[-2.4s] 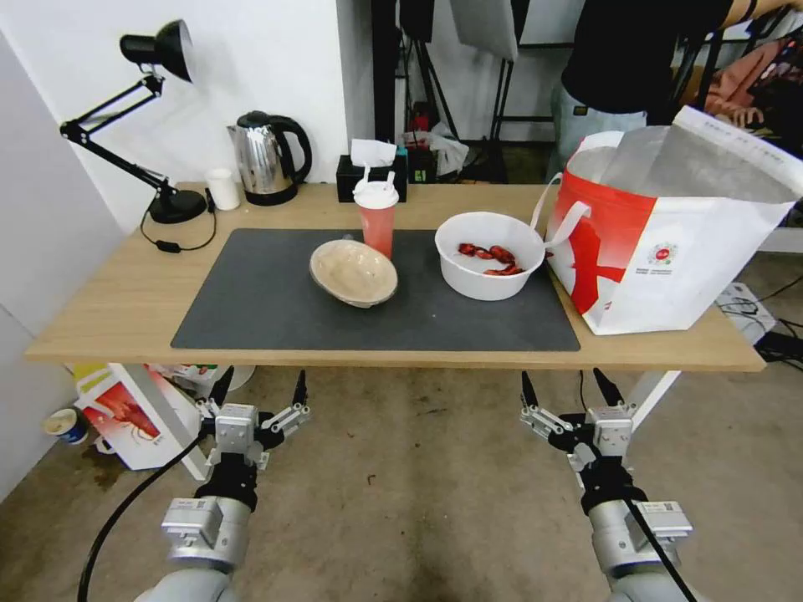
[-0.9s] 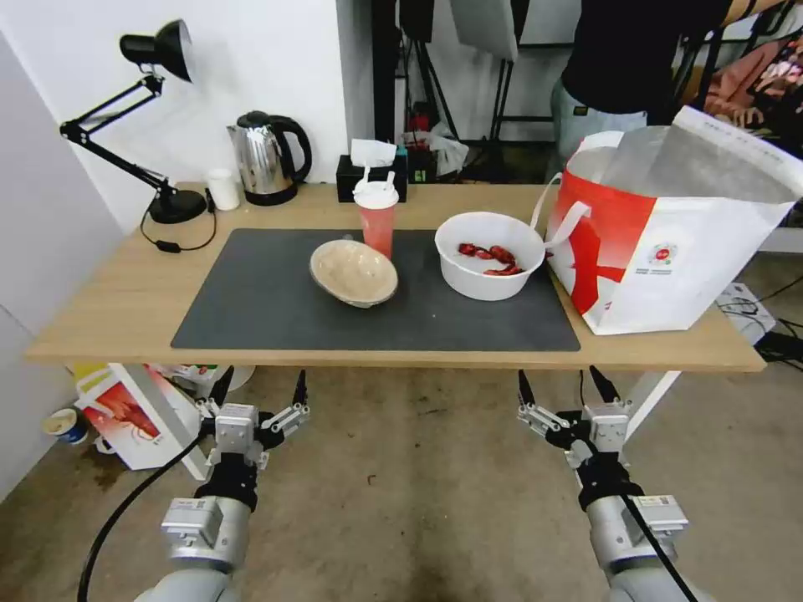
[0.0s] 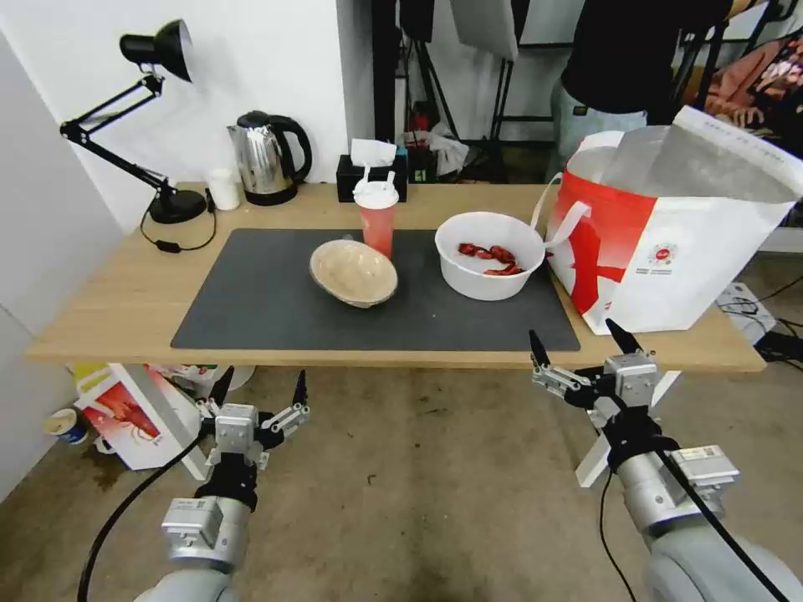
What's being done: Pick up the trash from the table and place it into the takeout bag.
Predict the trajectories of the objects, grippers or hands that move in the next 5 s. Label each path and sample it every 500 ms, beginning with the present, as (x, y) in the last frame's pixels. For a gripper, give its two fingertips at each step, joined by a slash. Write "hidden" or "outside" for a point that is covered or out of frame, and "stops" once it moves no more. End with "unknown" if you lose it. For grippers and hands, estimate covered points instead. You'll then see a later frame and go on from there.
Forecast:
robot's right gripper: (606, 322)/(533, 333) (578, 259)/(512, 286) (551, 178)/(493, 213) (481, 151)/(444, 189) (448, 178)/(425, 219) (446, 186)/(432, 228) (455, 202)/(446, 243) (461, 204)/(444, 242) (464, 221)/(436, 251) (469, 244)/(440, 272) (470, 242)/(440, 271)

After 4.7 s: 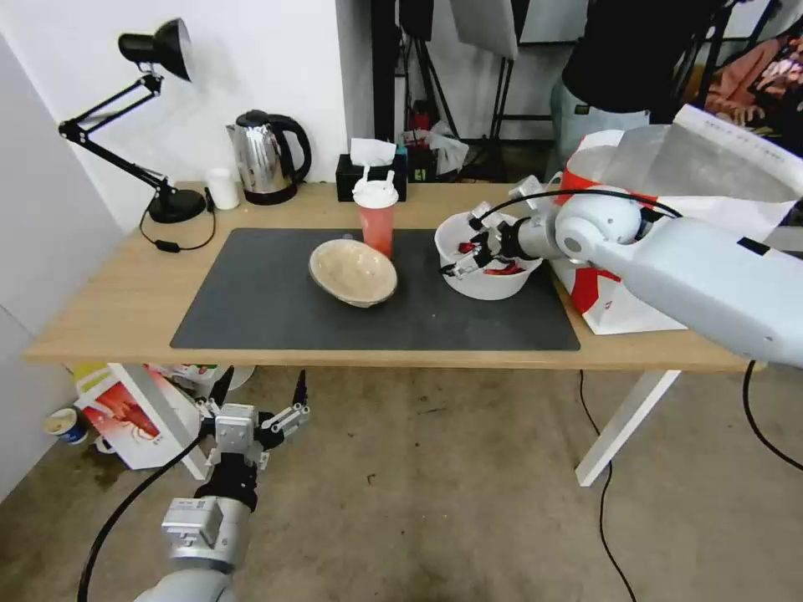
white plastic bowl with red food scraps: (489, 255) (489, 255) (489, 255) (489, 254) (487, 252) (486, 250) (491, 253) (499, 254) (499, 237) (498, 189) (490, 138)
robot's right gripper: (470, 242)/(440, 270) (467, 248)/(438, 277) (469, 262)/(439, 290) (469, 264)/(440, 292) (466, 268)/(438, 296) (472, 267)/(444, 296) (466, 265)/(449, 280) (456, 268)/(456, 268) (459, 256)/(458, 257) (457, 198)/(457, 198) (443, 132)/(443, 132)

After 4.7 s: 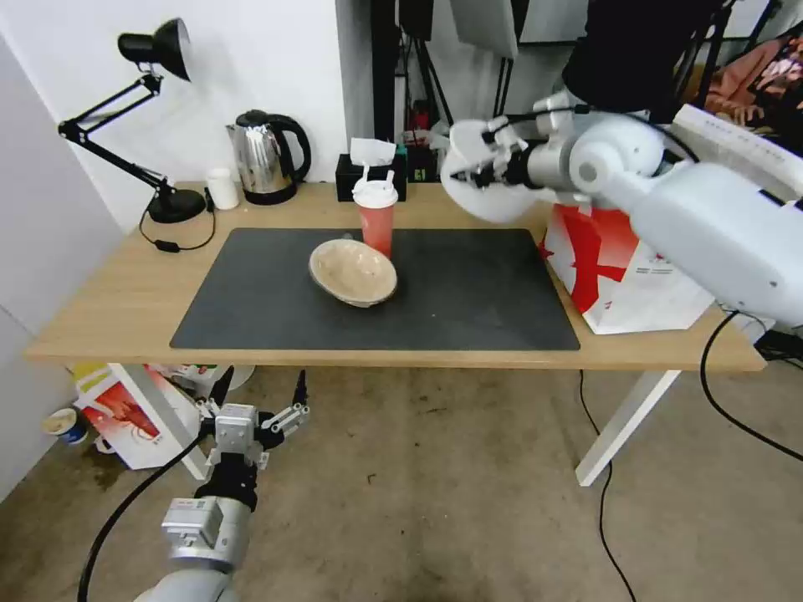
white plastic bowl with red food scraps: (496, 171) (487, 117) (482, 95) (459, 75) (481, 83) (538, 89) (589, 95) (623, 107) (644, 127) (660, 145) (658, 149)
robot's right gripper: (452, 174)/(452, 174) (441, 114)/(441, 115) (432, 89)/(432, 89) (413, 74)/(413, 74) (437, 79)/(437, 80) (495, 85)/(495, 85) (547, 84)/(547, 84) (583, 95)/(583, 95) (609, 113)/(608, 113) (617, 139)/(617, 139) (617, 140)/(617, 140)

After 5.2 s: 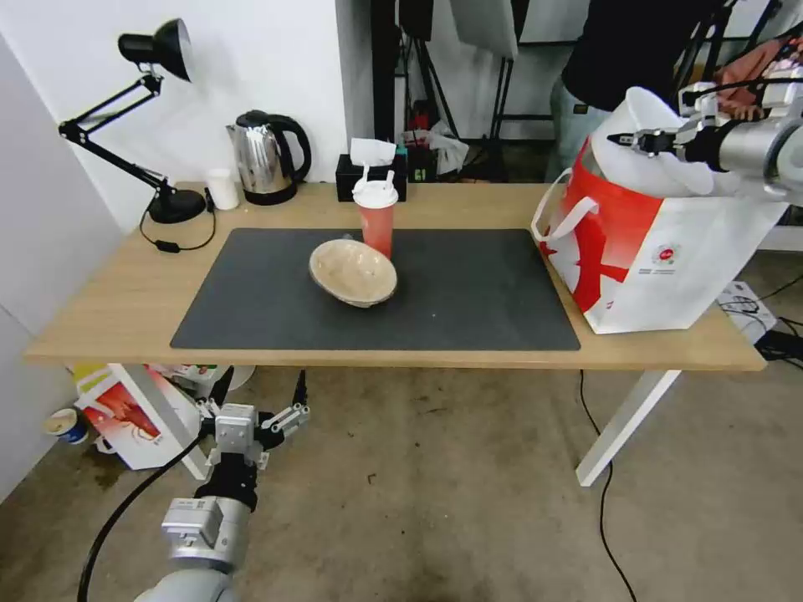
white plastic bowl with red food scraps: (651, 149) (615, 181) (617, 176) (607, 209) (607, 209) (607, 209) (607, 209) (607, 209) hidden hidden (607, 209)
robot's right gripper: (612, 138)/(612, 138) (618, 125)/(595, 126) (632, 119)/(589, 122) (647, 134)/(599, 142) (654, 136)/(604, 147) outside outside (636, 8)/(562, 10) (589, 110)/(522, 110) (572, 131)/(508, 124) (564, 157)/(497, 149)

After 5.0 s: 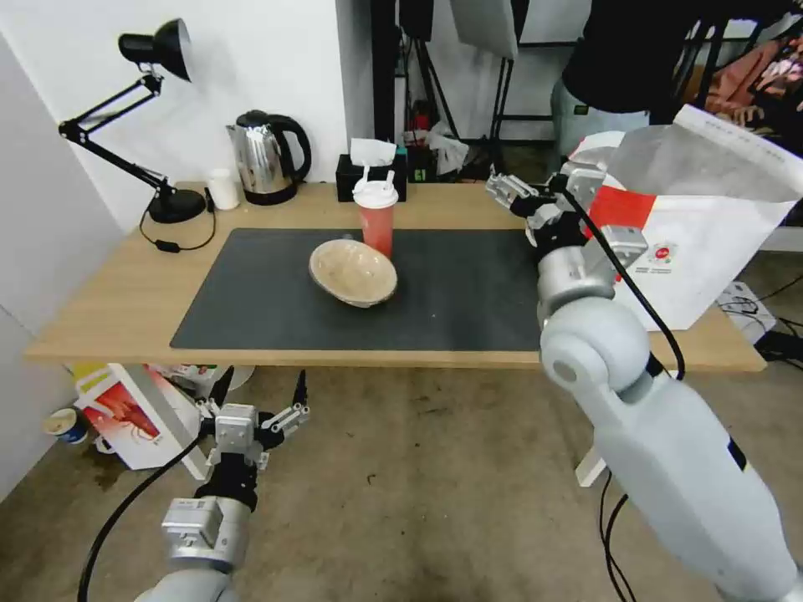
robot's right gripper: (564, 157)/(497, 149) (614, 168)/(537, 159) (600, 216)/(521, 219) (588, 256)/(510, 263) (593, 262)/(512, 270) (598, 282)/(516, 289) (602, 321)/(521, 327) (609, 350)/(528, 350) (596, 374)/(517, 373) (591, 379)/(514, 379) (587, 388)/(513, 387)

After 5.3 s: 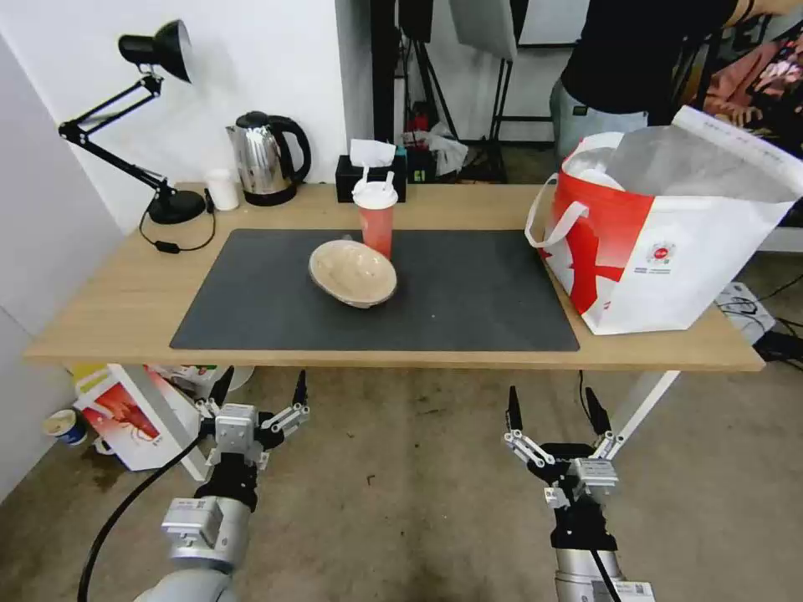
robot's right gripper: (585, 389)/(513, 388) (585, 389)/(512, 387) (590, 383)/(516, 381) (635, 297)/(550, 295) (547, 240)/(485, 250) (480, 191)/(437, 201) (432, 204)/(390, 223) (423, 210)/(381, 233) (423, 210)/(380, 230) (442, 206)/(398, 220) (442, 211)/(401, 219)

